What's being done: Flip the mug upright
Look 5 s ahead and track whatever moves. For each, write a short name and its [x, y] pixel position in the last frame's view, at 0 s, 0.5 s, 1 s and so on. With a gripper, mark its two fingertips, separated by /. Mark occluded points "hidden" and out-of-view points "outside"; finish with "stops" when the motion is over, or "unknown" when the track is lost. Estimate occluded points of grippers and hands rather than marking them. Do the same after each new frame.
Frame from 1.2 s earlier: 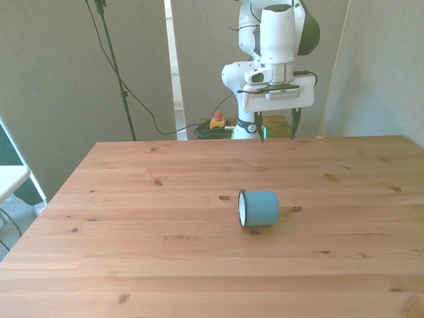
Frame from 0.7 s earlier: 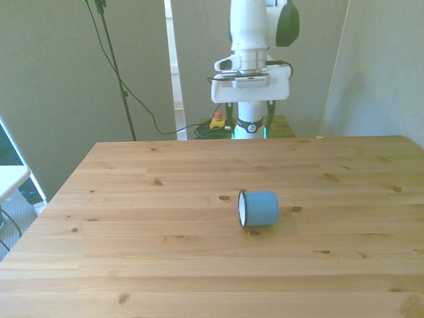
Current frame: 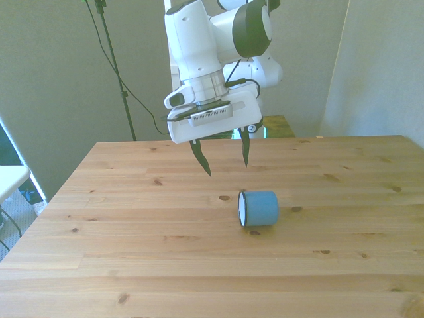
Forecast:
blue enamel mug: [258, 209] [258, 209] [258, 209] [258, 209] [258, 209] [258, 209] [258, 209] [260, 208] [264, 206] [267, 202] [268, 195]
gripper: [211, 172]/[244, 164] [216, 185]/[249, 174] [228, 205]/[258, 188] [243, 208]/[270, 188] [254, 204]/[277, 180] [249, 200]/[270, 174] [253, 204]/[272, 179] [261, 202]/[277, 178] [265, 198]/[275, 184] [269, 192]/[270, 190] [277, 185]/[278, 185]

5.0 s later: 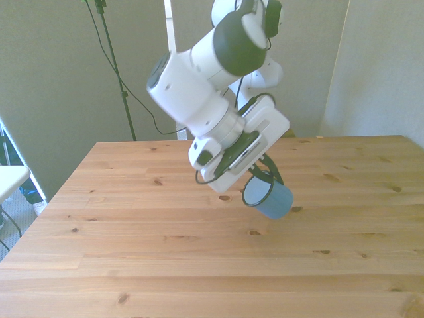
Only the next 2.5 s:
blue enamel mug: [268, 195] [261, 176] [251, 171] [247, 171] stops
gripper: [277, 185]/[278, 185] [271, 162]/[271, 162] [265, 166]/[265, 166] [260, 166]/[260, 166] [255, 165]/[259, 164] [257, 137]/[275, 134]

